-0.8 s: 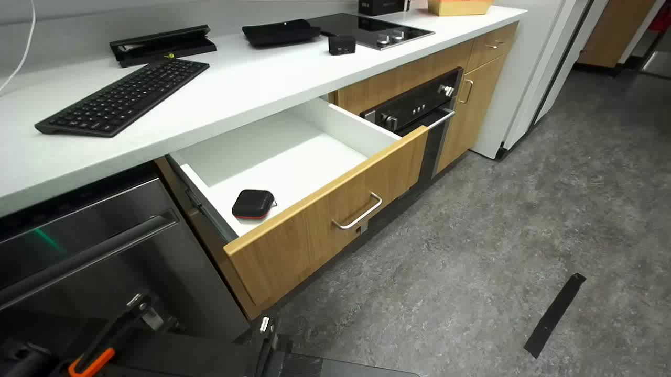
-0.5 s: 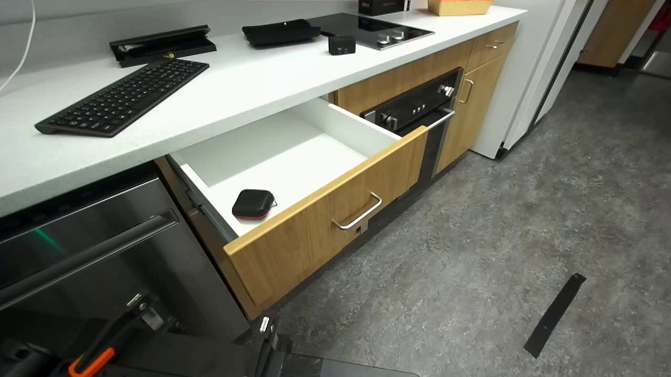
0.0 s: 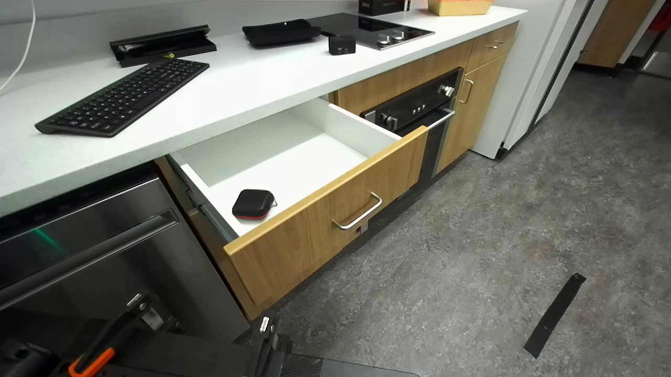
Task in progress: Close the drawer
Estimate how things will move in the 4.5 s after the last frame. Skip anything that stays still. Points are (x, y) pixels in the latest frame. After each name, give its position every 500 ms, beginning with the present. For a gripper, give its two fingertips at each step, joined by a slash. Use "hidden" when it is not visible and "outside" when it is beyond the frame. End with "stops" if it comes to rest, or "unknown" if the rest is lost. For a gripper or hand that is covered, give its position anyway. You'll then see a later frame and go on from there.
wooden drawer with metal handle: (304, 191) (304, 191) (304, 191) (304, 191) (304, 191) (304, 191) (299, 187) (275, 171) (258, 161) (254, 157)
small black and red case: (253, 203) (253, 203) (253, 203) (253, 203) (253, 203) (253, 203) (248, 200) (225, 178) (209, 164) (205, 159)
black two-finger gripper: outside (368, 78)/(445, 80) (388, 123)/(461, 126) (405, 147)/(476, 156) (424, 185)/(489, 202) (414, 208)/(461, 227) (396, 204)/(438, 219) (355, 179)/(394, 190) (330, 164)/(366, 172) (325, 162)/(361, 170)

